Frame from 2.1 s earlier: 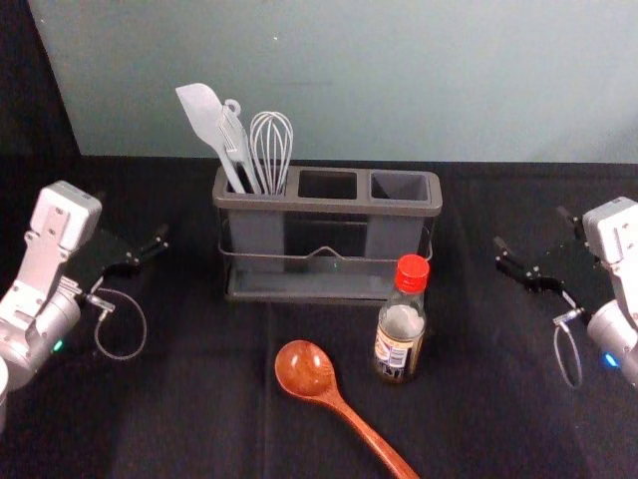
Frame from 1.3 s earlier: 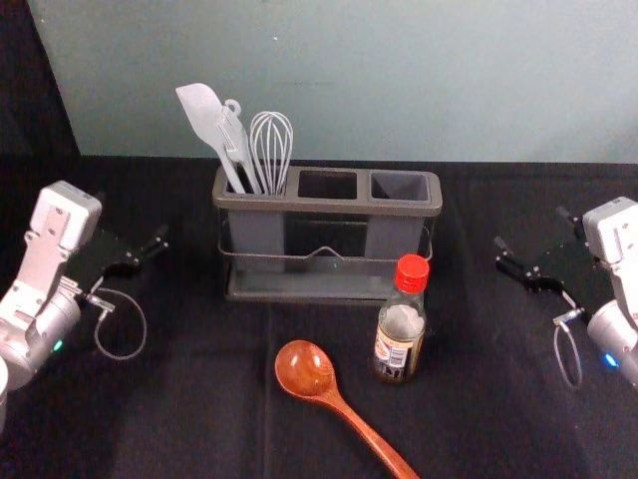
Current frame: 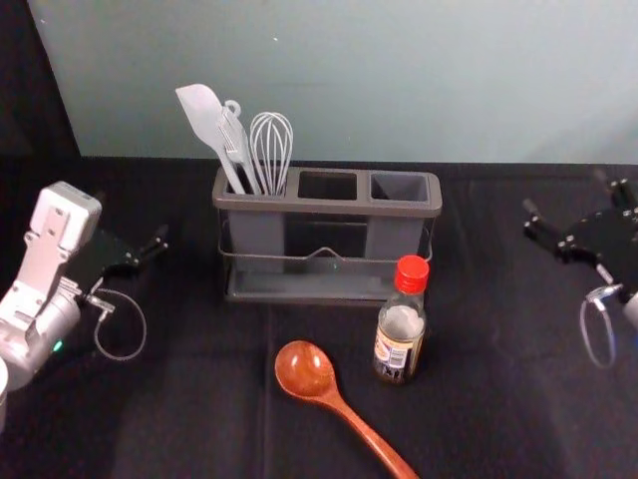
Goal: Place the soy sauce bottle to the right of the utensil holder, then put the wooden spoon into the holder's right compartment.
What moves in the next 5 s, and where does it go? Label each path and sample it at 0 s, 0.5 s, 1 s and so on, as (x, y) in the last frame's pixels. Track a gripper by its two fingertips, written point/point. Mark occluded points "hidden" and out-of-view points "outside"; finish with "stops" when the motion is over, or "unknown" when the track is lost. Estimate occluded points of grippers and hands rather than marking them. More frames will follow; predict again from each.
soy sauce bottle with red cap: (402, 321) (402, 321) (402, 321) (402, 321) (402, 321) (402, 321) (404, 319) (407, 316) (412, 313) (455, 302) (513, 279)
robot's right gripper: (527, 206)/(593, 175) (555, 196)/(627, 164) (531, 236)/(592, 194) (447, 324)/(492, 271) (410, 316)/(454, 269) (383, 289)/(427, 244) (380, 286)/(424, 241) (388, 276)/(415, 248) (394, 271)/(411, 253) (430, 261)/(448, 243) (518, 234)/(539, 218)

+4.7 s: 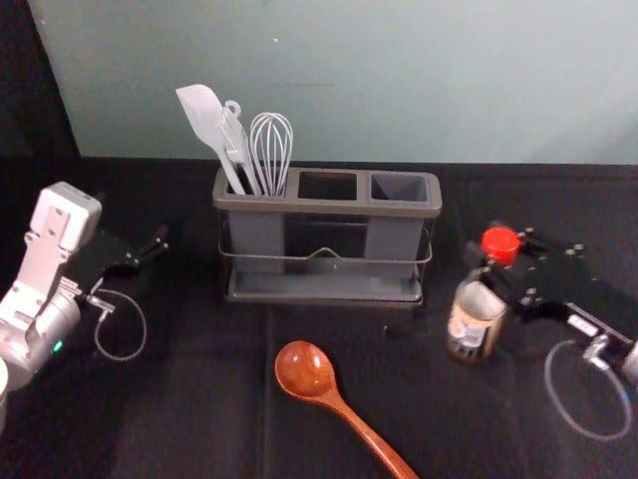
soy sauce bottle with red cap: (481, 296) (533, 267) (512, 258) (490, 248) (476, 241) stops
robot's right gripper: (471, 251)/(491, 233) (524, 221)/(546, 206) (496, 194)/(517, 181) (476, 192)/(496, 180) (465, 196)/(484, 184) (461, 193)/(480, 181) (461, 190)/(480, 178) (463, 188)/(482, 177) (457, 190)/(487, 173) (448, 197)/(497, 169) (457, 190)/(508, 161)

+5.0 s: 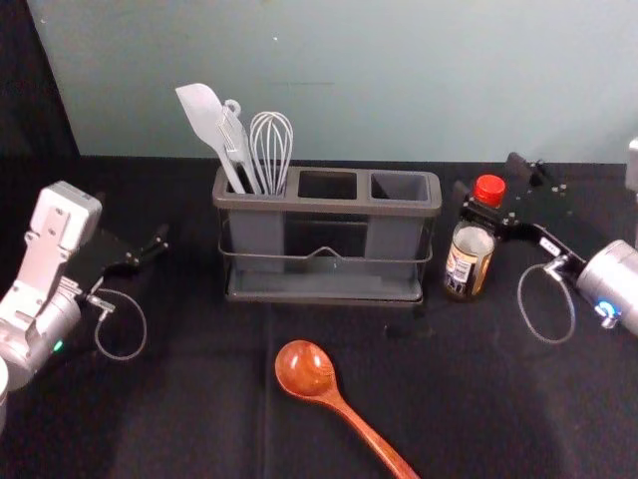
robot's right gripper: (457, 190)/(508, 161) (475, 166)/(533, 128) (424, 199)/(476, 148) (330, 284)/(377, 229) (298, 360)/(340, 308) (286, 395)/(326, 342) (285, 398)/(325, 347) (280, 394)/(320, 344) (278, 392)/(318, 344) (277, 393)/(317, 344) (279, 389)/(313, 348)

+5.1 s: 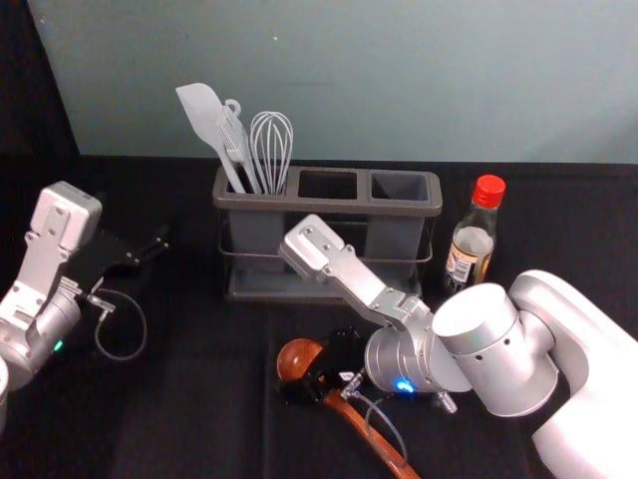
wooden spoon: (338, 401) (339, 375) (333, 321) (347, 257) (363, 186) (364, 127) (363, 79) (362, 79) (360, 99) (371, 132) (380, 156)
robot's right gripper: (279, 389)/(313, 348) (280, 356)/(317, 318) (272, 294)/(312, 253) (287, 232)/(327, 183) (315, 155)/(354, 101) (318, 85)/(357, 32) (314, 53)/(355, 5) (314, 51)/(354, 6) (311, 68)/(349, 22) (324, 106)/(362, 61) (343, 130)/(381, 84)

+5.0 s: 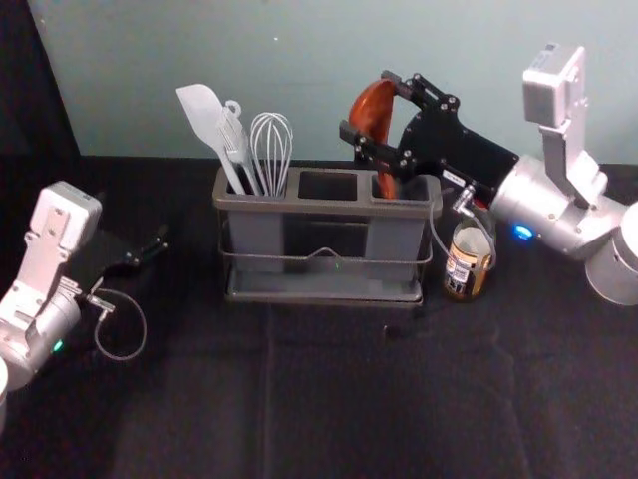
wooden spoon: (380, 156) (390, 174) (392, 183) (388, 191) (386, 191) (381, 191) stops
robot's right gripper: (343, 130)/(381, 84) (365, 147)/(404, 101) (368, 159)/(406, 115) (363, 167)/(400, 124) (362, 167)/(400, 124) (360, 172)/(405, 121) (364, 156)/(412, 103) (423, 112)/(485, 67) (514, 117)/(588, 88) (525, 193)/(600, 170) (494, 258)/(560, 240)

